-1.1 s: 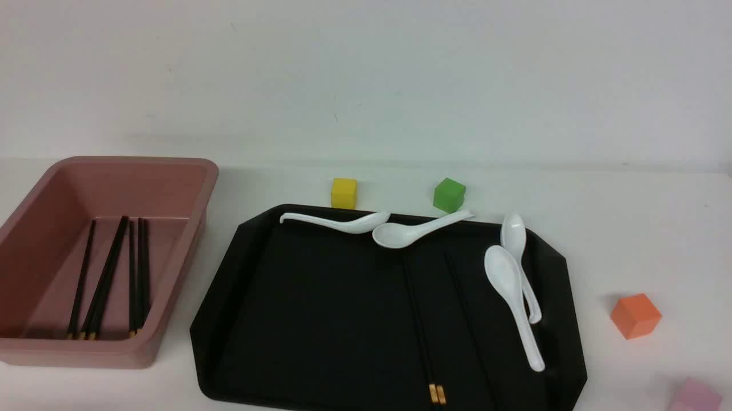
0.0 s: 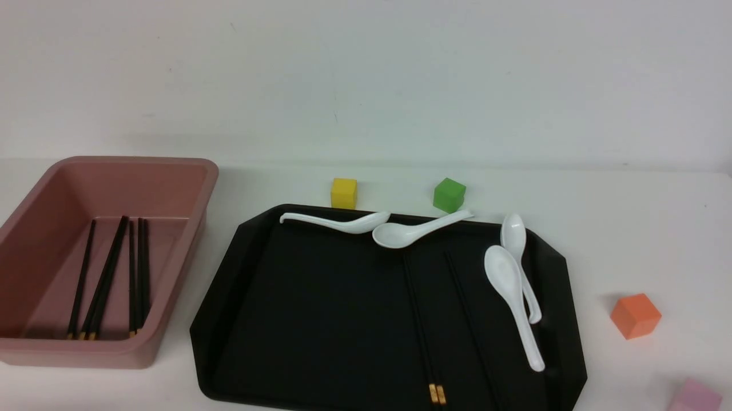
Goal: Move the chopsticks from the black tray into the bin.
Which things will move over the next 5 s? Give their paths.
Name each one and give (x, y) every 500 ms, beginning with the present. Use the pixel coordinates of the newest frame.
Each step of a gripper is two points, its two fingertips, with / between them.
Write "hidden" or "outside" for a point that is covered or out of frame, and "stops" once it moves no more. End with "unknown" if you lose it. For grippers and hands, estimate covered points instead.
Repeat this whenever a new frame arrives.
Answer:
pair of black gold-tipped chopsticks: (422, 326) (422, 326) (422, 326) (422, 326) (422, 326) (422, 326) (422, 326) (400, 302) (359, 255) (298, 200) (96, 156)
robot's right gripper: outside outside outside outside (568, 398)/(569, 398) (441, 382)/(443, 381) (421, 361)/(444, 354) (423, 375)/(447, 366) (450, 371)/(464, 366) (322, 254)/(337, 251) (51, 194)/(69, 185)

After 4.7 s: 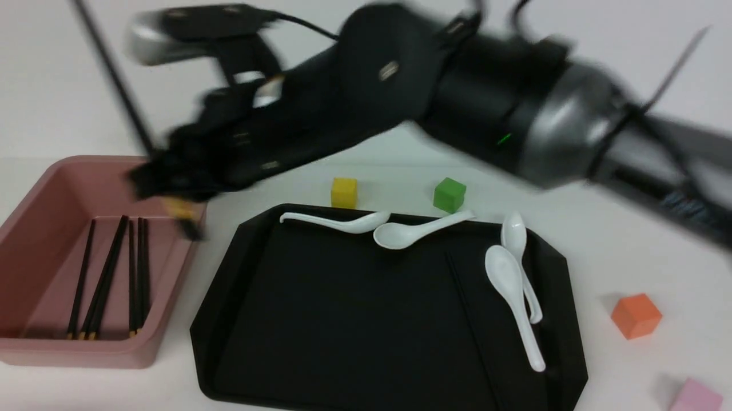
pair of black gold-tipped chopsticks: (134, 115) (63, 192) hidden (117, 277) stops
robot's right gripper: (152, 185)/(169, 179) (50, 234)/(68, 225) (46, 291)/(86, 268) (172, 167)/(172, 167) (584, 41)/(585, 40) outside outside (696, 361)/(700, 357) (729, 372)/outside outside outside

